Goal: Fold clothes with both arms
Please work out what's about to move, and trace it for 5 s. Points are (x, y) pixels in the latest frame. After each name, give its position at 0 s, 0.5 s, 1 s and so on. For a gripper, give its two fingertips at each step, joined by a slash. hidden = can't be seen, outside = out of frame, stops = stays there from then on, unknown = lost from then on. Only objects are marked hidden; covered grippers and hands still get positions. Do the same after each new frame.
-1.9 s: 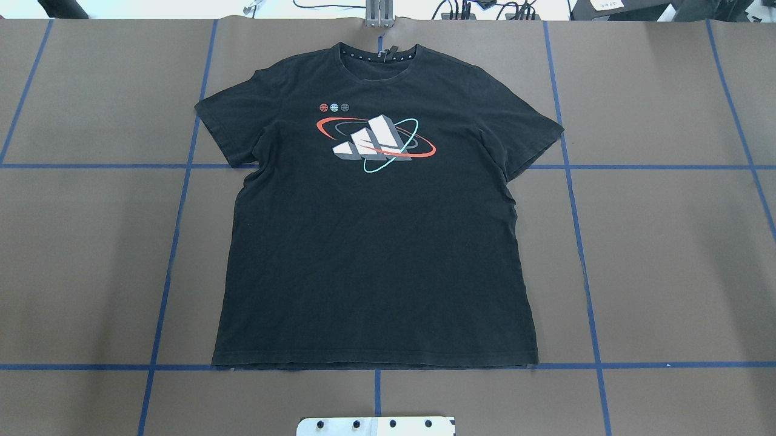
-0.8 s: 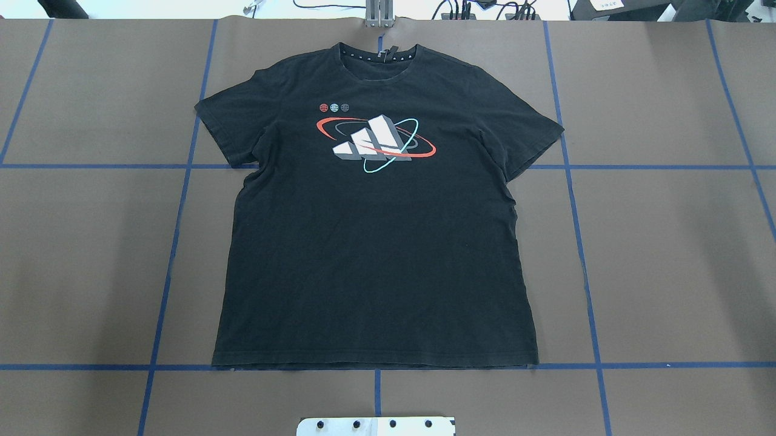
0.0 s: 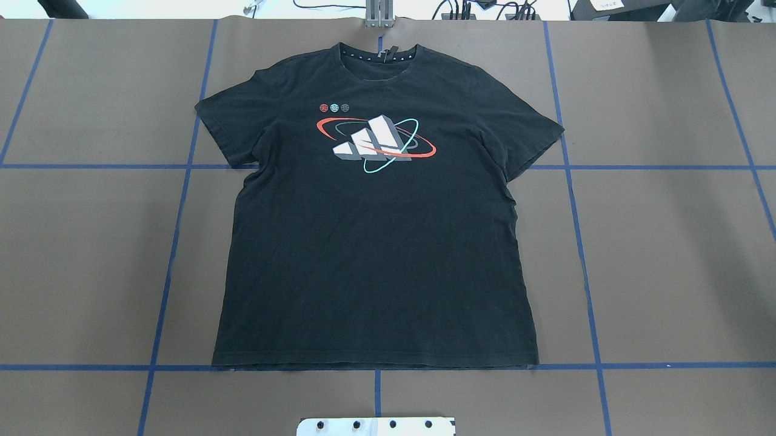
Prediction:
robot's left gripper: outside outside/(33, 54) (17, 30)/(53, 59) stops
robot's right gripper: outside (670, 91)/(714, 81) (571, 111)/(611, 107) (548, 126)/(583, 123) (543, 123)/(570, 121) (548, 124)/(566, 123) (553, 124)/(555, 124) (540, 113)/(540, 113) (477, 97)/(477, 97) (439, 123)/(439, 123) (425, 129)/(441, 131)

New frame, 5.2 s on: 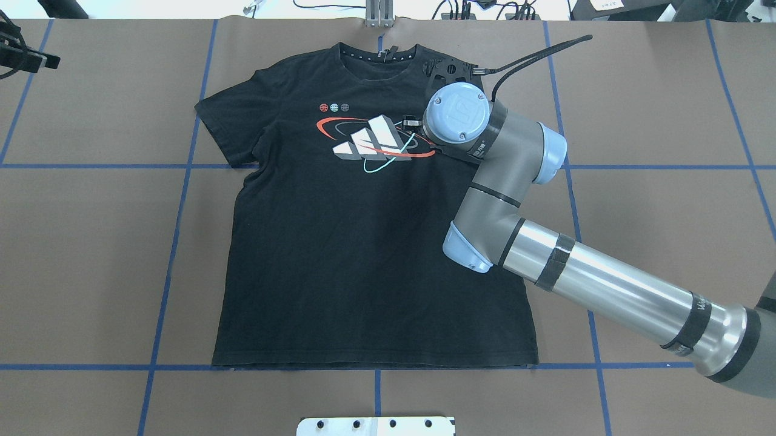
robot's left gripper: (32, 35)/(69, 60) (116, 45)/(157, 57) (161, 76)/(200, 79) (179, 93)/(210, 95) (193, 104)/(214, 106) (196, 106)/(211, 107) stops
robot's right gripper: (422, 123)/(449, 125) (470, 96)/(515, 97) (557, 91)/(603, 86) (587, 99)/(630, 92) stops

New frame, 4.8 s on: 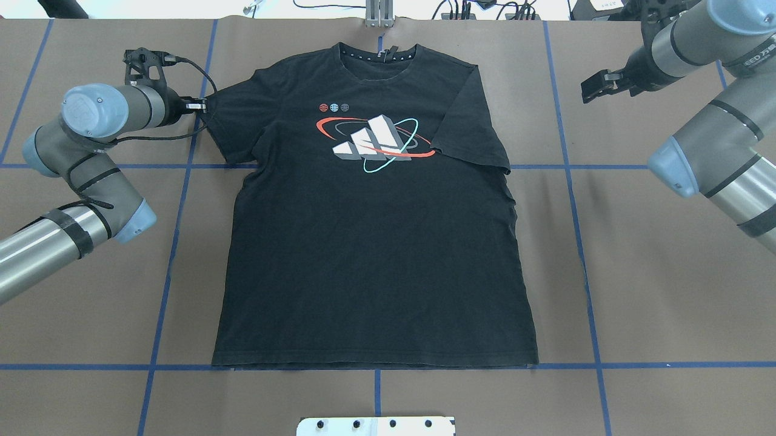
robot's left gripper: (194, 103)/(206, 104) (197, 105)/(206, 106) (203, 99)/(203, 99) (221, 85)/(221, 85) (285, 101)/(285, 101) (312, 108)/(313, 107) (284, 107)/(316, 105) (230, 135)/(275, 140) (215, 222)/(259, 227) (207, 319)/(252, 322) (212, 358)/(252, 359)
robot's right gripper: (585, 99)/(628, 92) (585, 99)/(628, 92) (584, 98)/(627, 92) (584, 98)/(627, 92) (584, 98)/(627, 92) (583, 98)/(627, 92) (575, 97)/(620, 94) (550, 141)/(596, 144) (544, 248)/(592, 252) (540, 313)/(590, 316) (539, 317)/(589, 320)

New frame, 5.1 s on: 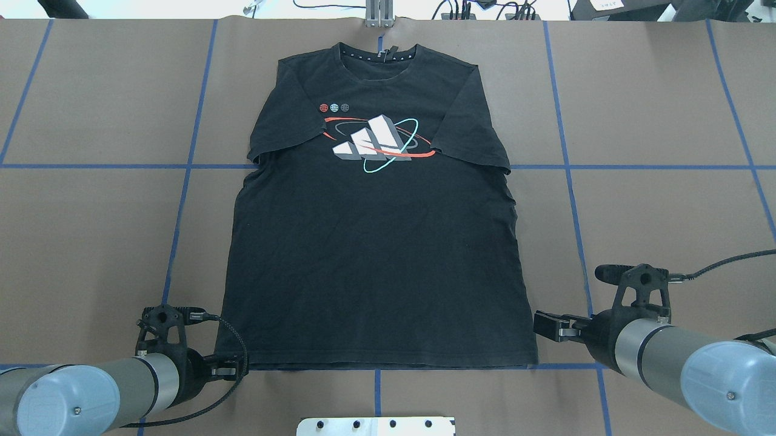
robot's left gripper: (214, 359)/(251, 359) (215, 360)/(244, 361) (212, 360)/(240, 361) (220, 361)/(235, 361) (228, 359)/(229, 359) (236, 358)/(237, 358) stops
robot's right gripper: (539, 316)/(589, 320) (538, 316)/(588, 319) (538, 315)/(588, 319) (538, 316)/(588, 319) (532, 322)/(582, 324) (517, 329)/(565, 330) (517, 336)/(555, 335) (522, 345)/(548, 345) (523, 352)/(545, 352) (527, 356)/(547, 356) (535, 356)/(536, 356)

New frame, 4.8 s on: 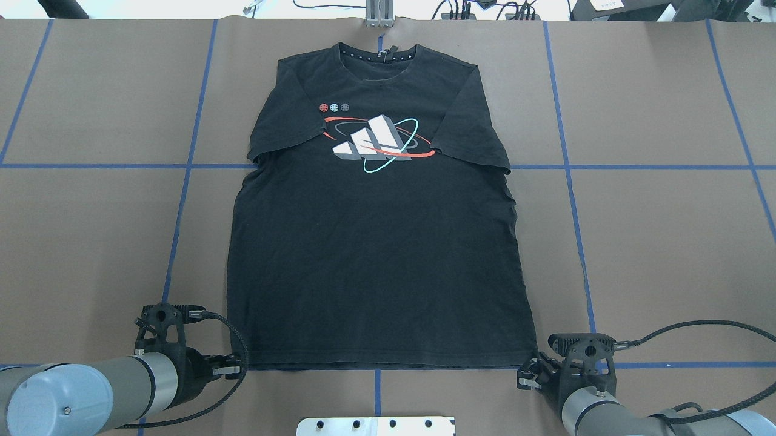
black printed T-shirt: (377, 216) (378, 216) (380, 232) (381, 273) (378, 269) (374, 228) (375, 209) (375, 203) (374, 199) (373, 196) (373, 192)
robot's left gripper: (238, 359)/(239, 359) (240, 358)/(241, 358) (233, 357)/(233, 358) (184, 397)/(185, 397) (224, 319)/(225, 319) (220, 188)/(221, 188) (226, 138)/(227, 138) (242, 120)/(243, 120) (244, 124)/(245, 124) (244, 117)/(245, 117) (240, 110)/(241, 110)
robot's right gripper: (532, 356)/(541, 356) (533, 355)/(533, 355) (547, 350)/(547, 350) (582, 414)/(582, 414) (547, 333)/(547, 333) (526, 227)/(526, 227) (534, 158)/(534, 158) (518, 132)/(519, 133) (519, 126)/(519, 127) (524, 122)/(524, 122) (529, 119)/(529, 119)

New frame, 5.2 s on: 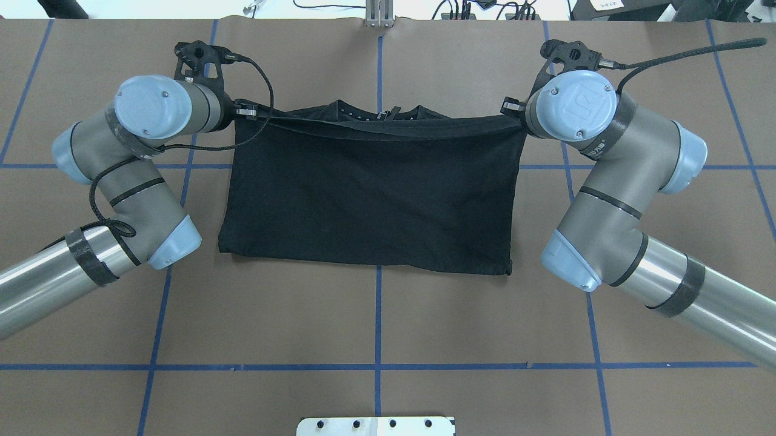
black printed T-shirt: (372, 190) (373, 193) (373, 194) (373, 194) (372, 194) (363, 197) (347, 192) (312, 165) (291, 148) (285, 142) (285, 142)
robot's left gripper: (239, 110)/(241, 110) (230, 104)/(255, 107) (200, 131)/(242, 140) (194, 195)/(233, 202) (217, 233)/(254, 236) (236, 242)/(242, 243) (199, 225)/(200, 225) (181, 119)/(182, 119) (175, 51)/(181, 53) (142, 41)/(176, 53) (124, 48)/(164, 63)
robot's right gripper: (530, 119)/(530, 119) (512, 114)/(536, 121) (502, 116)/(549, 127) (500, 122)/(548, 132) (500, 123)/(547, 133) (499, 124)/(547, 134) (490, 133)/(537, 143) (483, 137)/(531, 147) (477, 141)/(525, 150) (434, 143)/(479, 156) (380, 146)/(417, 163)

